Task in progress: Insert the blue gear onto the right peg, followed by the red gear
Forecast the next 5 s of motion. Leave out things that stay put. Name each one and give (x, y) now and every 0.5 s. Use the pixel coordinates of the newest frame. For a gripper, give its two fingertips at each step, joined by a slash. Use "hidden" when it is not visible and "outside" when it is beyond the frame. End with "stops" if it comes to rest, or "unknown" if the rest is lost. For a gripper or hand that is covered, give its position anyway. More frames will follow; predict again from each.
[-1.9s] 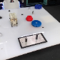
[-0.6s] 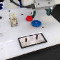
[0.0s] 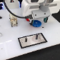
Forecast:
blue gear: (36, 23) (37, 24) (38, 23) (41, 20) (42, 20) (41, 24) (39, 29) (38, 33) (38, 35) (37, 37) (37, 38)
robot gripper: (32, 25)/(45, 22) (32, 26)/(45, 24) (34, 25)/(44, 23) (36, 23)/(47, 21) (37, 23)/(48, 21) (35, 28)/(47, 25) (33, 32)/(46, 30) (32, 36)/(45, 34) (32, 39)/(44, 36) (31, 41)/(44, 38) (31, 42)/(45, 39)

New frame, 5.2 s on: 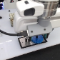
red gear: hidden hidden (29, 18) (29, 18) (29, 18) (29, 18) (29, 19) (29, 18) (30, 17) (32, 15) (35, 15)
robot gripper: (30, 41)/(46, 38) (30, 34)/(48, 30) (28, 25)/(44, 22) (25, 20)/(39, 18) (24, 19)/(37, 16) (22, 20)/(36, 18) (23, 21)/(34, 19) (24, 20)/(32, 19) (26, 19)/(33, 17) (28, 17)/(36, 16) (31, 18)/(39, 16)

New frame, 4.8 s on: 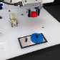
red gear: (34, 14) (37, 16) (40, 21) (42, 26) (42, 31) (41, 34) (40, 32) (39, 33) (39, 33) (37, 34) (38, 34)
robot gripper: (30, 17)/(38, 15) (33, 19)/(41, 17) (35, 23)/(44, 22) (37, 29)/(46, 27) (37, 34)/(47, 32) (36, 37)/(46, 35) (35, 35)/(45, 33) (34, 36)/(44, 34) (34, 36)/(43, 34) (33, 37)/(42, 35) (33, 37)/(42, 35)

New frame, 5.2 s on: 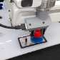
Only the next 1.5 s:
red gear: (38, 33) (37, 36) (37, 36) (37, 36)
robot gripper: (33, 37)/(42, 35) (33, 39)/(42, 37) (30, 39)/(44, 36) (30, 32)/(48, 29)

